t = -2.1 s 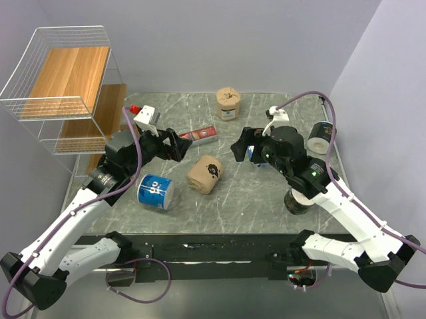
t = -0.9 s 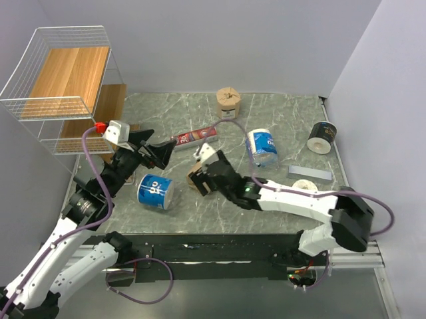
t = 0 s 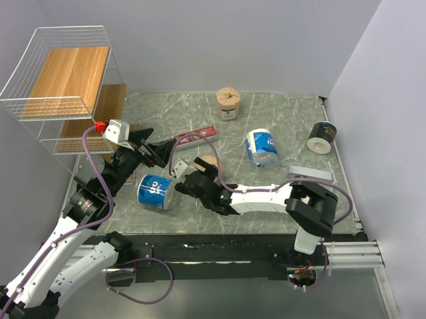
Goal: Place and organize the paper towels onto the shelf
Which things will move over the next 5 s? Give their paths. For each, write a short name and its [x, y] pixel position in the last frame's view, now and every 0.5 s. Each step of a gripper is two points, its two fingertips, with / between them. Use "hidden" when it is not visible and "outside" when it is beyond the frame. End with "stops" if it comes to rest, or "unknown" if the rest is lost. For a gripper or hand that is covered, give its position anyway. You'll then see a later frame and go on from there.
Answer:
brown paper-wrapped roll: [205, 174] [207, 172] [212, 167] [225, 157] [212, 163] [210, 165] [210, 165] [210, 165] [210, 165] [210, 165] hidden
robot's left gripper: [153, 129]/[175, 138] [154, 129]/[176, 138] [154, 129]/[176, 138] [154, 129]/[176, 138] [156, 129]/[177, 138] [166, 131]/[188, 138] [205, 146]/[224, 156] [210, 154]/[228, 164] [213, 159]/[227, 167] [213, 162]/[221, 167] [205, 149]/[212, 152]
robot's right gripper: [193, 180]/[205, 164] [196, 179]/[206, 164] [202, 173]/[209, 163] [224, 153]/[233, 150] [215, 159]/[224, 158] [216, 165]/[233, 160] [242, 176]/[259, 167] [248, 177]/[266, 168] [250, 178]/[269, 169] stops

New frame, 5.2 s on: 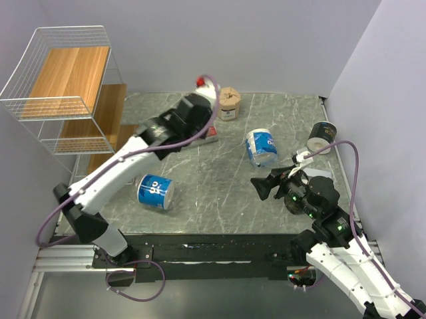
brown paper-wrapped roll: hidden [130, 77] [80, 52] [72, 49] [66, 47] [59, 45] stops
robot's left gripper: [197, 121]/[205, 124] [139, 74]/[149, 76] [87, 53]/[97, 54] [75, 46]/[87, 45] [60, 33]/[81, 32] [96, 53]/[124, 54] [161, 116]/[185, 126] [173, 132]/[194, 142] stops
robot's right gripper: [251, 178]/[271, 170] [251, 177]/[270, 168] [252, 177]/[271, 168] [253, 175]/[273, 166] [252, 174]/[271, 165] [248, 172]/[267, 164] [239, 130]/[261, 130] [235, 90]/[253, 96] [234, 92]/[249, 98] [230, 97]/[243, 103] [232, 97]/[239, 100]

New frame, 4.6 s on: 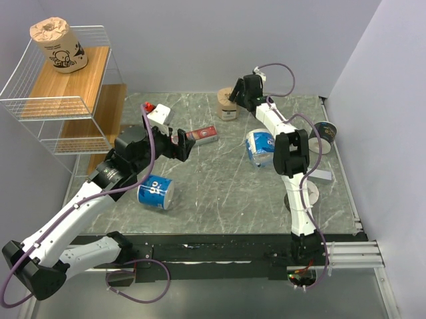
brown paper-wrapped roll: [228, 104] [224, 100] [221, 97] [221, 100] [223, 106] [224, 109] [222, 109] [221, 111] [218, 111] [193, 96] [129, 65]
robot's left gripper: [173, 130]/[194, 140] [172, 130]/[194, 140] [176, 132]/[198, 140] [186, 127]/[206, 131] [191, 116]/[207, 118] [199, 114]/[212, 117] [206, 115]/[218, 117] [211, 116]/[219, 117] [212, 120]/[217, 122] [196, 106]/[202, 108] [118, 77]/[131, 79]
robot's right gripper: [231, 97]/[243, 102] [231, 97]/[238, 100] [228, 93]/[233, 97] [230, 101]/[231, 104] [236, 104]/[233, 108] [236, 106]/[233, 111] [233, 105]/[230, 110] [231, 106]/[228, 111] [231, 111]/[227, 119] [240, 114]/[236, 123] [240, 127]/[238, 130]

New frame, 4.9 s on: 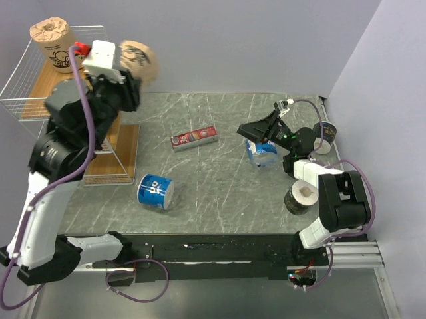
brown paper-wrapped roll: [136, 64] [87, 72] [74, 71] [64, 70] [56, 74] [50, 71] stops
robot's left gripper: [129, 76]/[140, 79] [91, 86]/[105, 87] [83, 72]/[97, 74] [70, 72]/[85, 74] [54, 69]/[78, 70] [42, 58]/[66, 58] [70, 50]/[98, 53] [136, 91]/[166, 102] [135, 114]/[164, 126] [143, 120]/[169, 130] [142, 118]/[167, 128]
robot's right gripper: [240, 126]/[238, 129] [239, 131]/[239, 133] [240, 136]/[243, 136] [241, 135]/[246, 135] [238, 133]/[244, 133] [239, 133]/[246, 132] [240, 132]/[248, 131] [221, 147]/[230, 145] [176, 171]/[186, 172] [165, 185]/[174, 188] [160, 191]/[169, 194]

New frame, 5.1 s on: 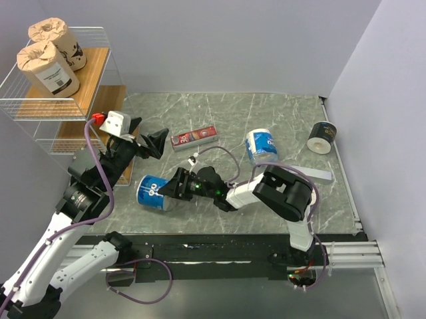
blue-wrapped paper roll: [155, 193] [156, 191] [171, 174] [197, 148] [212, 137] [213, 139] [211, 139] [205, 145] [201, 145] stops
robot's left gripper: [142, 118]/[167, 128] [143, 119]/[168, 129] [148, 126]/[172, 135] [154, 125]/[176, 127] [179, 128]/[193, 136] [191, 136]/[200, 146] [191, 134]/[199, 144] [175, 137]/[187, 150] [167, 142]/[183, 151] [173, 143]/[187, 151] [179, 142]/[193, 149]
robot's right gripper: [158, 191]/[167, 194] [156, 190]/[162, 193] [170, 176]/[173, 177] [206, 145]/[206, 145] [223, 146]/[221, 141] [220, 148]/[219, 143] [219, 148]/[218, 142] [215, 157]/[212, 151] [209, 148]/[206, 145] stops

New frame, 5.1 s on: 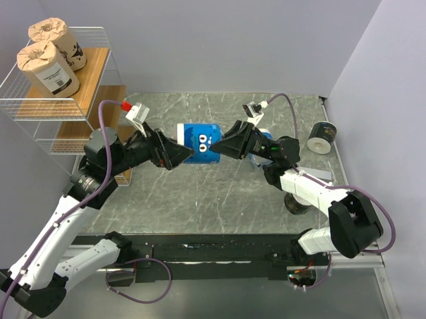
blue-wrapped paper roll: [199, 144] [200, 144] [204, 148] [166, 122] [133, 101] [116, 95] [112, 96] stops
robot's left gripper: [181, 143]/[194, 150] [188, 146]/[195, 150] [192, 150]/[197, 154] [162, 126]/[172, 128] [137, 107]/[149, 111] [124, 99]/[135, 103] [113, 92]/[130, 98] [110, 89]/[124, 94] [113, 88]/[129, 95] [127, 92]/[139, 97] [125, 102]/[135, 107]
robot's right gripper: [210, 146]/[207, 144] [210, 147]/[207, 145] [221, 158]/[218, 149] [242, 155]/[247, 145] [242, 158]/[249, 148] [245, 160]/[253, 149] [246, 160]/[256, 149] [247, 160]/[257, 149] [247, 161]/[258, 149] stops

